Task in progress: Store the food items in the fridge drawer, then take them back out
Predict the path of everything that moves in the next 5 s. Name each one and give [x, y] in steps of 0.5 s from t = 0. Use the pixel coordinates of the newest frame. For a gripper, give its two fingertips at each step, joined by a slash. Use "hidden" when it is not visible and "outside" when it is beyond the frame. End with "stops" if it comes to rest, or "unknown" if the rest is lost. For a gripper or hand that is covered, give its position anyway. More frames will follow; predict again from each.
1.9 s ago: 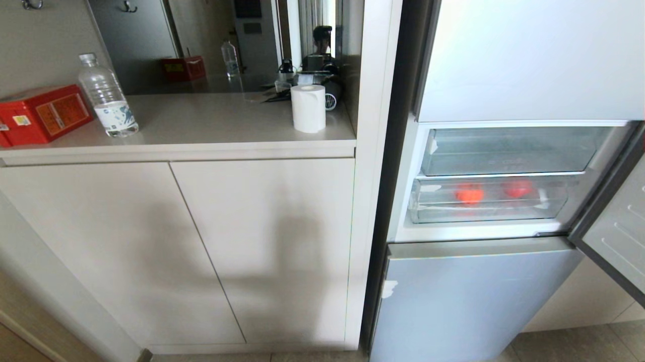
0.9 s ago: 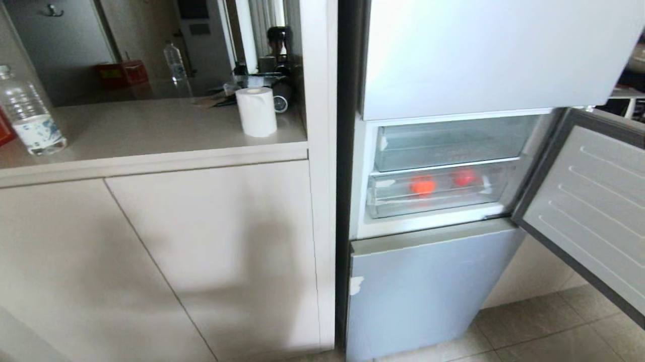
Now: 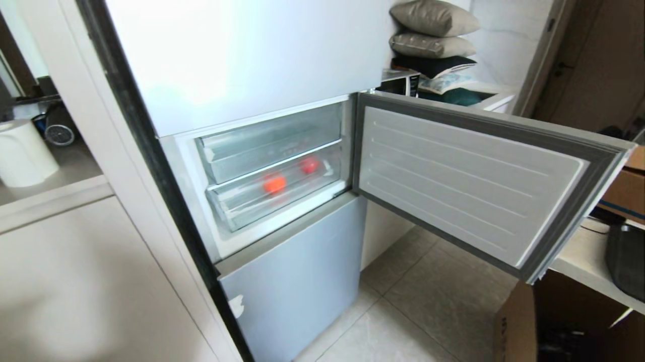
silver middle fridge door: [477, 175] [458, 174] [457, 174] [457, 174] [457, 174] [457, 174] [457, 174] [456, 177] [452, 186] [425, 204] [384, 216]
robot's right gripper: outside outside outside outside [631, 186]/[632, 187] [606, 175]/[607, 175] [590, 170]/[590, 171] [583, 175]/[583, 175] [565, 201]/[565, 202] [511, 227]/[511, 228] [445, 216]/[445, 216]

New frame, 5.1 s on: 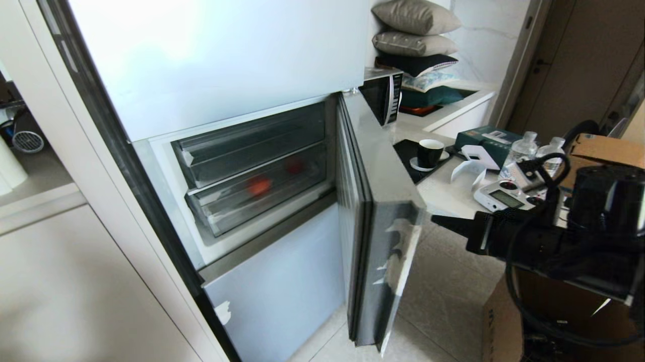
silver middle fridge door: [378, 217] [325, 214] [292, 204] [266, 189] [257, 179] stops
robot's right gripper: [435, 216]/[436, 217] [357, 213]/[358, 213] [303, 198]/[304, 198] [270, 182]/[271, 182] [273, 188]/[274, 188] [301, 205]/[302, 205] [450, 230]/[451, 229] [618, 315]/[620, 315] outside outside outside

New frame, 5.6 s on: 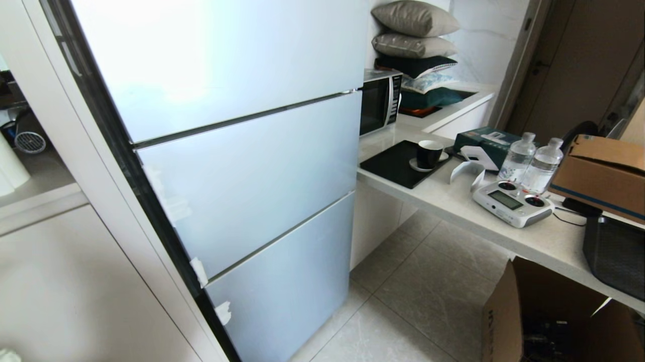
robot's left gripper: outside [84, 232]/[87, 231] [112, 215]/[113, 213] [124, 196]/[125, 194] [130, 188]/[131, 186] [138, 184]/[138, 183] [148, 186]/[149, 185] [159, 191]/[159, 190] [137, 192]/[138, 191] [122, 185]/[123, 183] [146, 183]/[147, 181]

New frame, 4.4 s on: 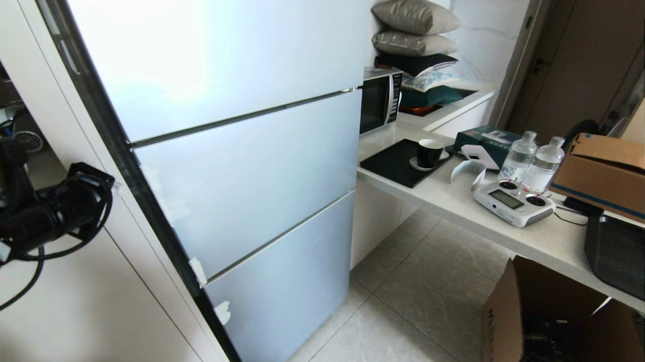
robot's left gripper: [117, 185]/[118, 184] [144, 181]/[145, 180] [151, 191]/[152, 190] [161, 202]/[162, 201] [163, 202]/[164, 201] [150, 208]/[151, 207] [140, 203]/[140, 201] [153, 195]/[154, 193] [163, 199]/[163, 198] [173, 204]/[173, 202] [171, 216]/[172, 214]

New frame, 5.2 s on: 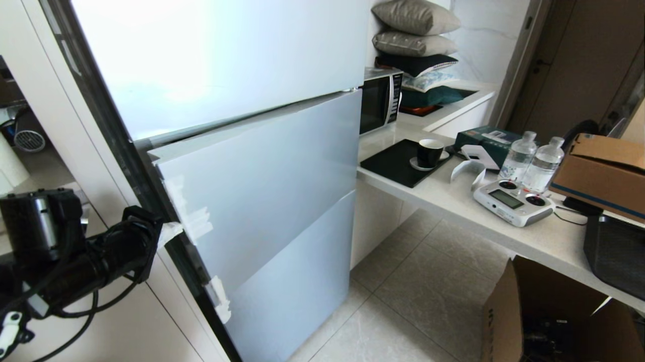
silver middle fridge door: [260, 186] [273, 193] [319, 205] [407, 209] [450, 186] [456, 177] [456, 176] [456, 178] [456, 180] [456, 181] [491, 187]
robot's left gripper: [176, 224]/[177, 222] [192, 230]/[193, 228] [213, 253]/[214, 251] [162, 237]/[163, 236] [27, 305]/[29, 306] outside outside outside outside stops

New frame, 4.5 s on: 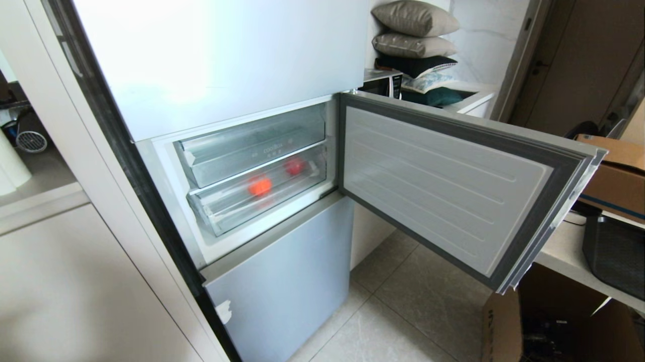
silver middle fridge door: [456, 181] [493, 188] [564, 206] [609, 212] [626, 227] [633, 236] stops
robot's right gripper: outside outside outside outside outside outside [577, 254]/[578, 254] [496, 241]/[503, 241] [455, 225]/[481, 224] [435, 222]/[467, 219] [432, 214]/[468, 211]

